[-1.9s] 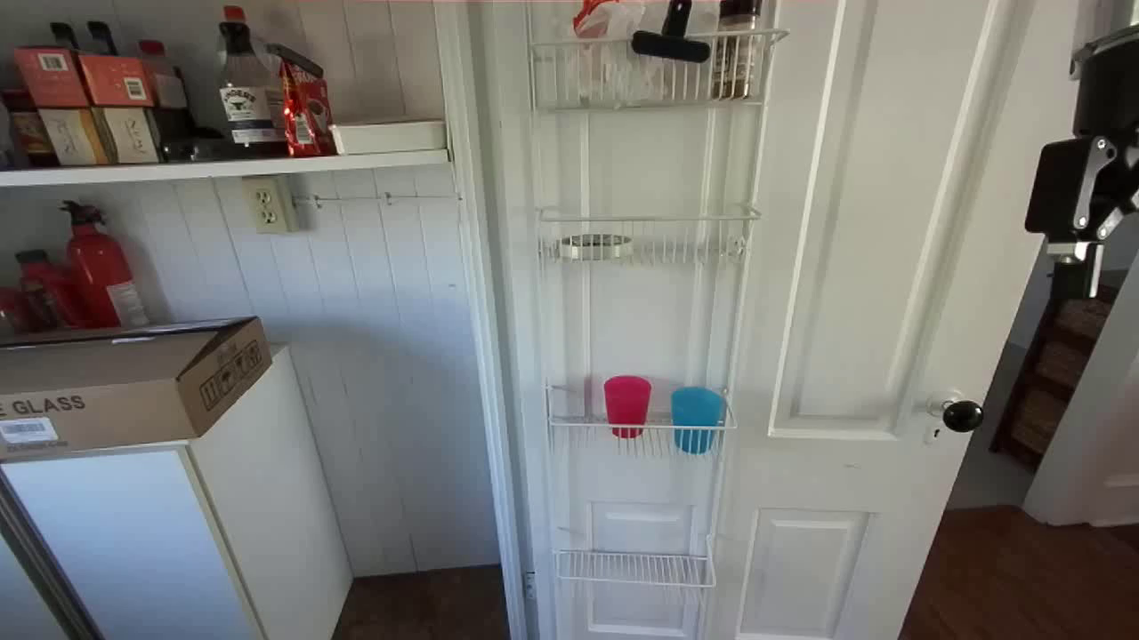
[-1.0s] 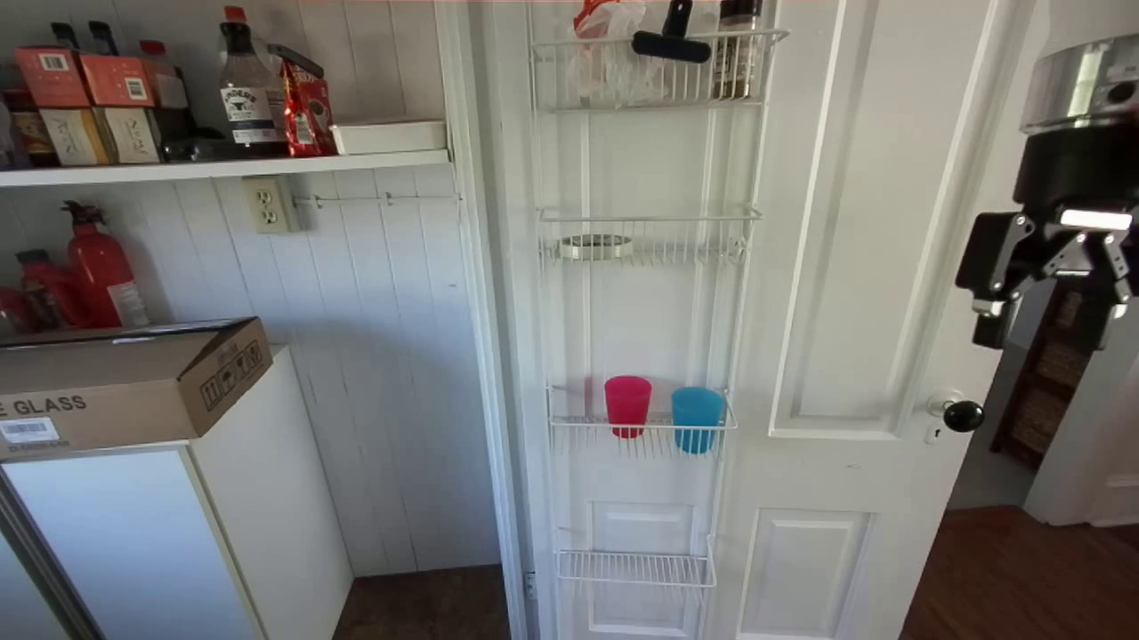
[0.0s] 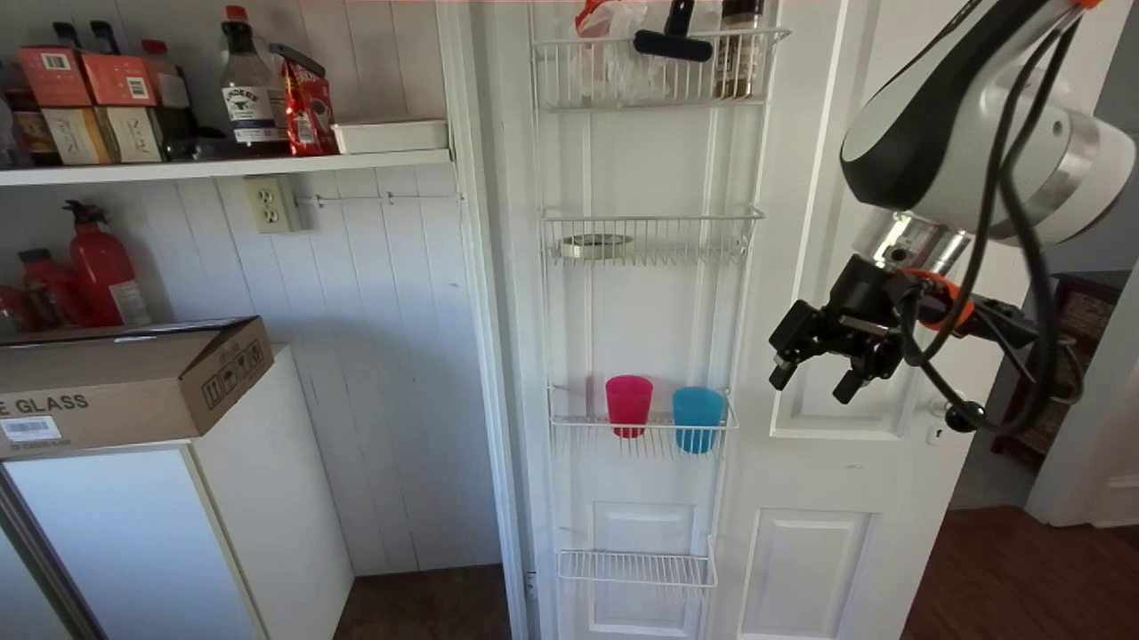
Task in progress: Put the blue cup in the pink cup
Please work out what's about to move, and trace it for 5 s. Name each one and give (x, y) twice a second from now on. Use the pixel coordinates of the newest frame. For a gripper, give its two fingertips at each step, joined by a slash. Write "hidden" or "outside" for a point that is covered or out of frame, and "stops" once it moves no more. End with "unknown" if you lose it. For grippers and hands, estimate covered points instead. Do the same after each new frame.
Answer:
gripper: (835, 398)/(776, 386) (821, 403)/(764, 391) (803, 397)/(750, 388) (760, 399)/(712, 393) (748, 398)/(700, 393) (724, 394)/(695, 390) (731, 403)/(699, 397) (731, 403)/(718, 401) stops

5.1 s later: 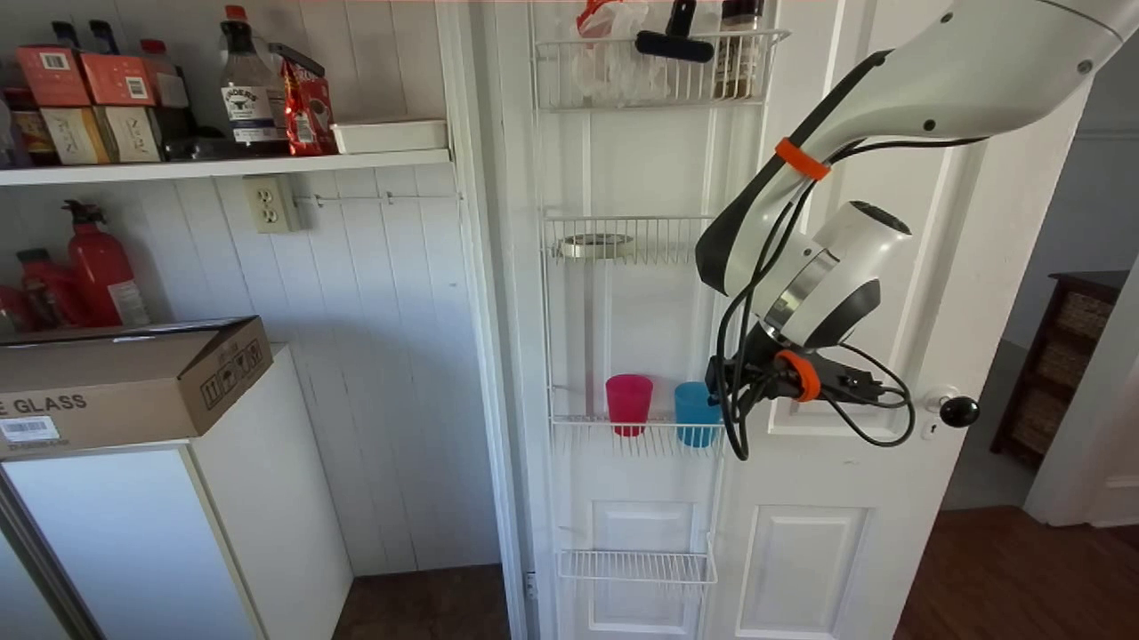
blue plastic cup: (698, 414) (698, 414) (698, 414) (692, 393) (680, 363) (668, 351) (657, 354) (646, 372) (636, 389) (631, 397) (630, 397)
gripper: (737, 407)/(711, 405) (739, 398)/(703, 397) (723, 398)/(713, 398) (718, 387)/(716, 387) (699, 338)/(697, 338) (692, 337)/(690, 337) (680, 336)/(678, 335) (667, 363)/(665, 362) (671, 371)/(666, 368) (684, 377)/(657, 365) (699, 390)/(658, 372)

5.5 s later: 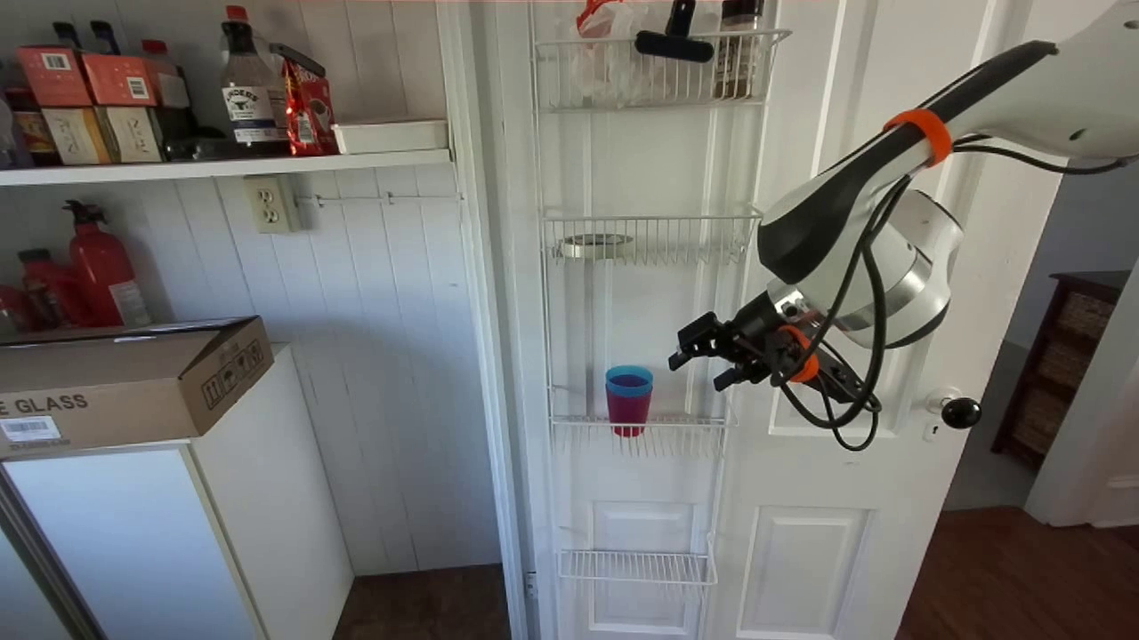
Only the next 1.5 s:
gripper: (712, 385)/(670, 366) (732, 373)/(690, 355) (752, 360)/(710, 339) (768, 359)/(726, 335)

